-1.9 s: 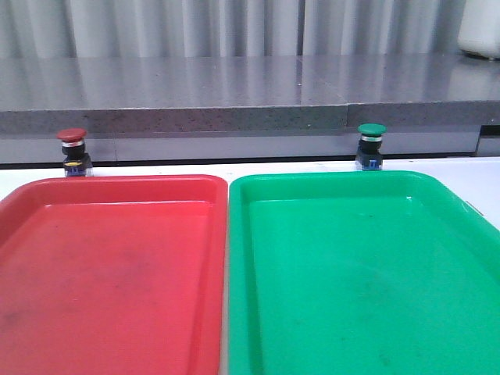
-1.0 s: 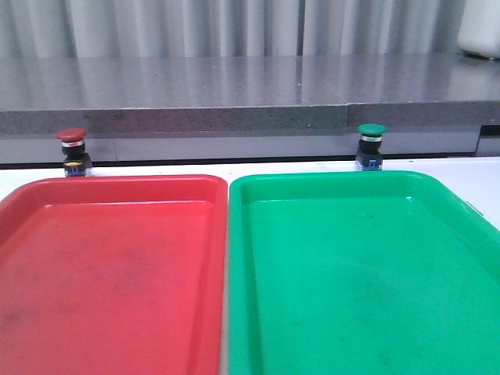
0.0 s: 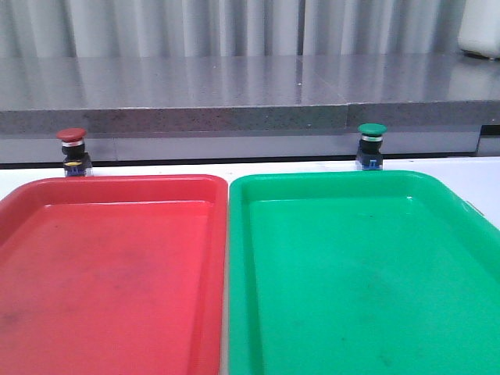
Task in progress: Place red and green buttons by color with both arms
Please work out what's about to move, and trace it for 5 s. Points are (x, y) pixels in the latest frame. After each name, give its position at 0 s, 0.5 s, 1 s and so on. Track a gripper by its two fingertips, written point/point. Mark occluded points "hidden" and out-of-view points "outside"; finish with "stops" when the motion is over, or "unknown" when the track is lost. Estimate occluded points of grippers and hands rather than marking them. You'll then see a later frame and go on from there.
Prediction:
red push button: (75, 154) (75, 154) (75, 154) (75, 154) (75, 154) (75, 154) (74, 154) (71, 150) (74, 163) (81, 232) (83, 235)
robot's left gripper: outside outside outside outside outside/(47, 79) (36, 135)/(90, 139) (58, 149)/(97, 152) (65, 136)/(86, 137) (72, 147)/(98, 151) (92, 219)/(118, 228) (97, 220)/(123, 229)

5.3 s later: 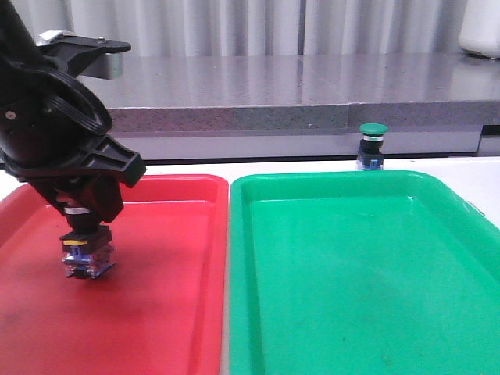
green push button: (371, 148) (371, 148) (371, 148) (371, 148) (371, 148) (371, 148) (371, 148) (371, 148) (371, 148) (371, 148) (374, 138)
robot's left gripper: (96, 221)/(122, 230) (86, 224)/(121, 237) (89, 181)/(136, 192) outside outside outside stops
robot's right gripper: outside outside outside outside outside outside outside outside (376, 77)/(420, 82) (355, 104)/(391, 109) (363, 88)/(387, 92)

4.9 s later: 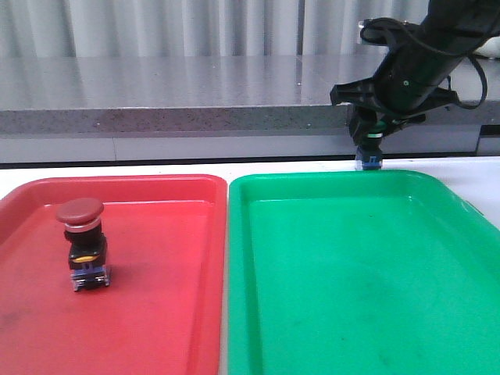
green push button: (371, 148) (385, 105) (384, 230) (382, 237) (381, 242) stops
robot's right gripper: (360, 101)/(385, 105) (378, 38)/(408, 44) (366, 156)/(401, 161) (358, 172)/(393, 177) (401, 13)/(440, 28) outside outside outside outside outside outside

